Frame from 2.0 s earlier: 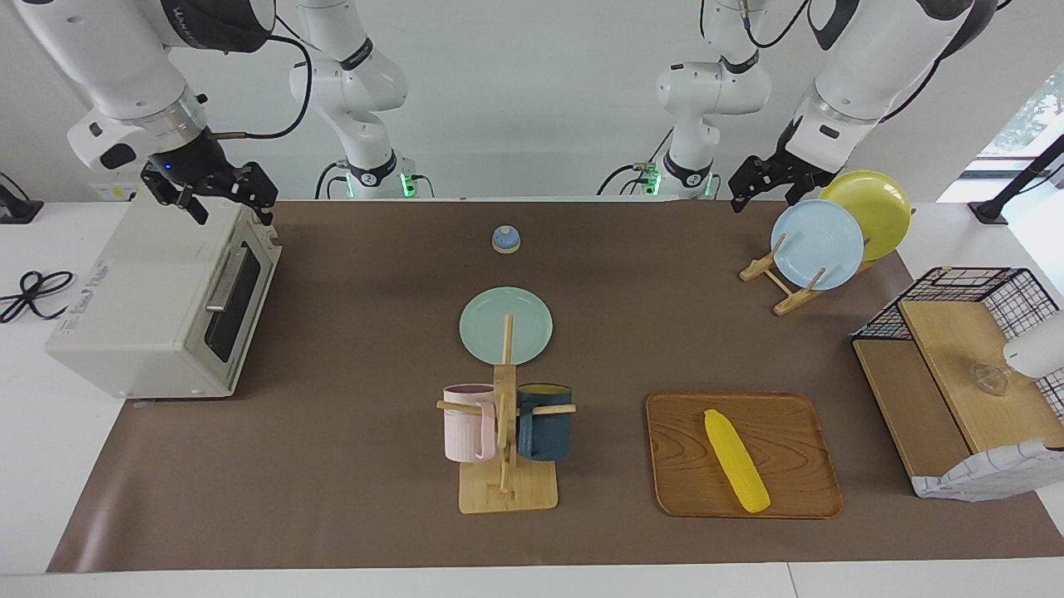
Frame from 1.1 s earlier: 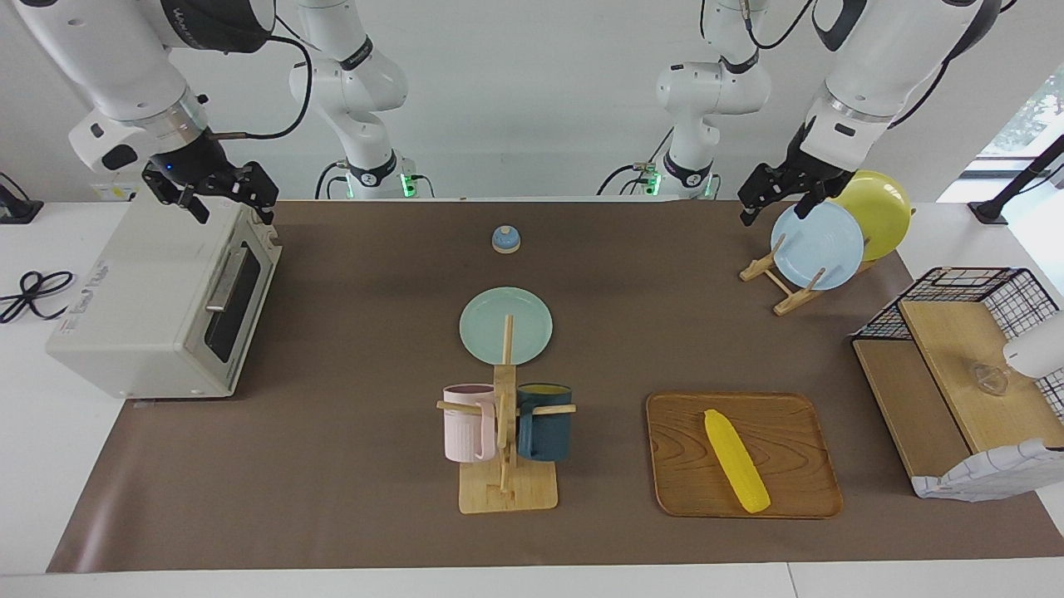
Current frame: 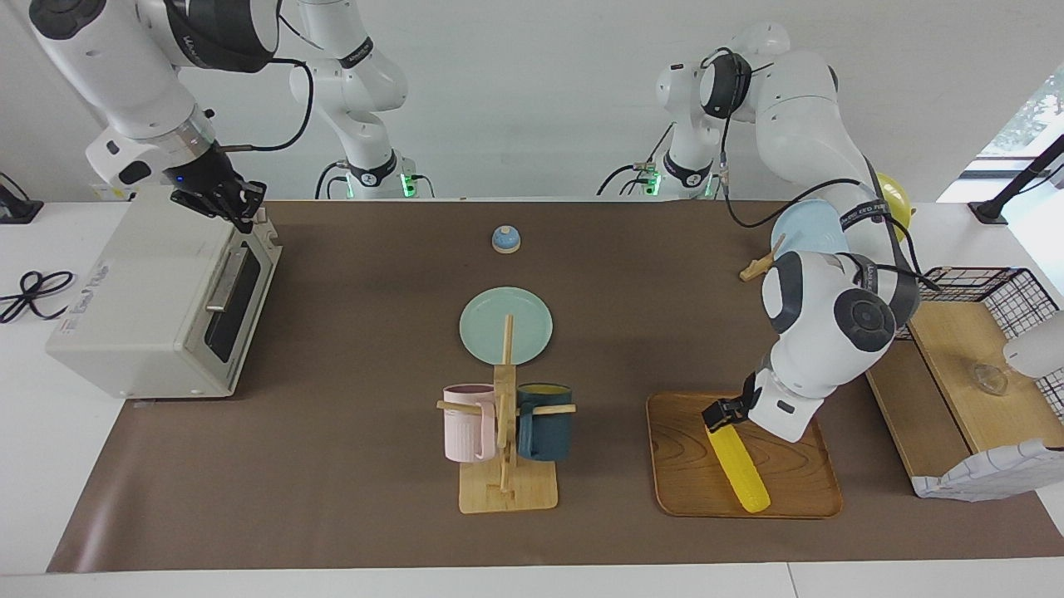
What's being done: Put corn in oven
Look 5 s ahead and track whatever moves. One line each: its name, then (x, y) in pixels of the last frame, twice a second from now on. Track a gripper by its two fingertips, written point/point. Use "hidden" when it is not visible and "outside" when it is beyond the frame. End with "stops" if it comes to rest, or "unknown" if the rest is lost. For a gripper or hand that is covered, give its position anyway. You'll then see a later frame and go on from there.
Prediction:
yellow corn cob: (737, 460) (737, 460) (737, 460) (737, 460) (738, 457) (712, 380) (589, 309) (523, 291) (509, 308) (507, 315) (504, 323)
oven door with glass window: (238, 304) (238, 304) (238, 304) (238, 304) (238, 304) (243, 306) (263, 311) (280, 319) (289, 327) stops
robot's left gripper: (717, 427)/(763, 416) (730, 447)/(778, 436) (724, 462)/(770, 451) (726, 469)/(768, 459) (732, 469)/(757, 463) (705, 391)/(730, 382) (572, 303)/(597, 298) (499, 293)/(523, 290) (493, 315)/(516, 314) (491, 321)/(515, 321) (488, 321)/(530, 319)
robot's right gripper: (244, 230)/(245, 230) (248, 256)/(248, 256) (227, 261)/(227, 261) (226, 264)/(226, 264) (228, 266)/(229, 266) (255, 271)/(256, 271) (305, 296)/(305, 296) (327, 316)/(328, 316) (338, 328)/(338, 328) (341, 327)/(341, 327) (362, 326)/(362, 326)

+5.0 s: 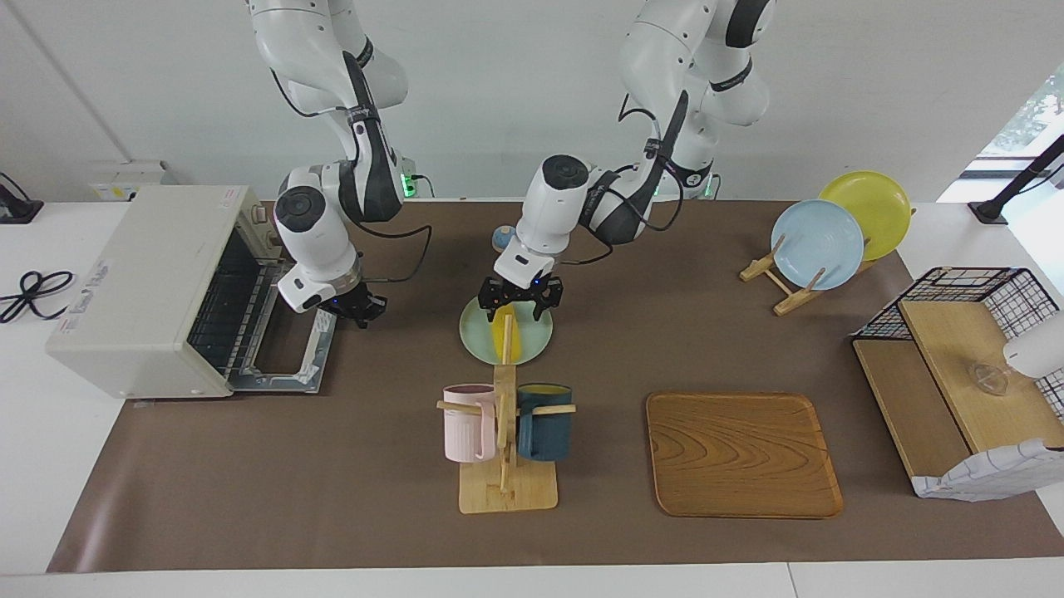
yellow corn cob: (504, 324) (503, 324) (503, 324) (502, 324) (500, 322) (442, 305) (312, 297) (240, 308) stops
pale green plate: (505, 326) (505, 326) (505, 326) (505, 325) (502, 324) (449, 307) (324, 300) (248, 311) (232, 315) stops
robot's left gripper: (491, 321)/(534, 319) (625, 299)/(671, 290) (727, 253)/(775, 247) (732, 220)/(782, 216) (726, 217)/(777, 214) (736, 216)/(789, 212) stops
robot's right gripper: (361, 326)/(363, 326) (391, 319)/(427, 320) (533, 306)/(580, 308) (541, 327)/(576, 329) (542, 325)/(546, 325) (491, 311)/(492, 311) (362, 303)/(363, 303) (289, 313)/(291, 313) (277, 314)/(279, 314) (266, 308)/(289, 311) (358, 328)/(358, 328)

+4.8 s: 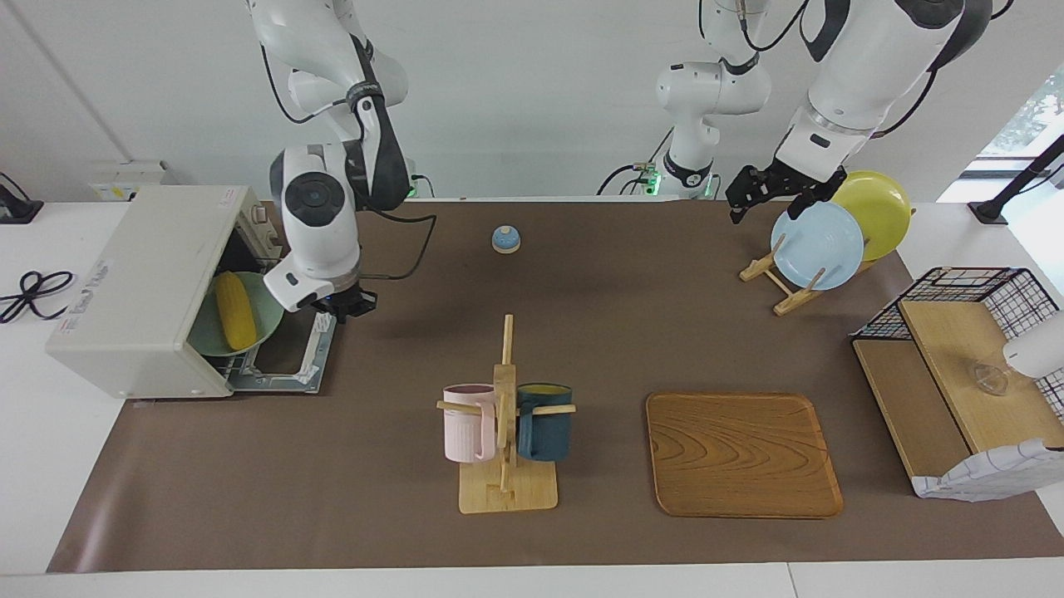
yellow corn cob: (234, 311) (234, 311) (234, 311) (212, 308) hidden hidden hidden hidden hidden hidden hidden
oven door with glass window: (289, 327) (289, 327) (289, 327) (267, 312) (242, 305) stops
robot's right gripper: (337, 320)/(338, 320) (356, 334)/(356, 334) (336, 335)/(336, 335) (307, 308)/(308, 308) (223, 279)/(223, 278) (235, 237)/(251, 236) (222, 230)/(282, 225) (222, 223)/(283, 218) (220, 219)/(283, 215) (204, 222)/(266, 220) (197, 221)/(259, 219)

